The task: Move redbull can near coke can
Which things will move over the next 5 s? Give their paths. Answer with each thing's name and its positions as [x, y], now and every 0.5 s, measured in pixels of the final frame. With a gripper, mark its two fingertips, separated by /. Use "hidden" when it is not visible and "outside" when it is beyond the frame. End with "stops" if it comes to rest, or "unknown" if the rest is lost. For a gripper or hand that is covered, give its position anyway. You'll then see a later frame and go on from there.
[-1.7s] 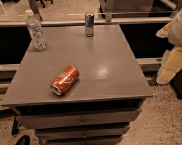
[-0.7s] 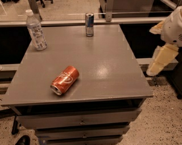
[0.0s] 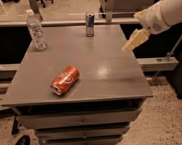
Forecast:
blue and silver Red Bull can: [90, 25] [90, 25] [90, 25] [90, 25] [90, 25] [90, 25] [90, 25] [90, 25] [90, 25] [91, 25] [94, 26]
white gripper with yellow fingers: [124, 50]/[135, 16] [113, 43]/[127, 11] [105, 40]/[120, 11] [97, 40]/[113, 13] [89, 39]/[106, 16] [83, 36]/[102, 16] [81, 33]/[101, 16] [79, 30]/[98, 15] [81, 28]/[95, 17] [84, 26]/[92, 20] [88, 26]/[94, 21]

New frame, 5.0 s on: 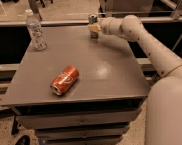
blue and silver Red Bull can: [94, 26] [98, 28] [106, 32] [108, 36] [107, 40] [103, 47] [97, 58] [89, 66] [85, 69] stops
white gripper with yellow fingers: [88, 26]/[94, 21] [93, 29]/[99, 23] [100, 33]/[106, 26] [102, 37]/[108, 29] [102, 42]/[107, 33] [97, 49]/[102, 39] [90, 61]/[96, 50] [83, 69]/[89, 57] [79, 72]/[84, 60] [77, 72]/[83, 61] [76, 72]/[84, 60]

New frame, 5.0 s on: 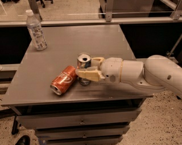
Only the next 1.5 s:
white gripper with yellow fingers: [76, 72]/[84, 60] [77, 80]/[93, 54] [88, 76]/[103, 46] [104, 66]/[113, 36]

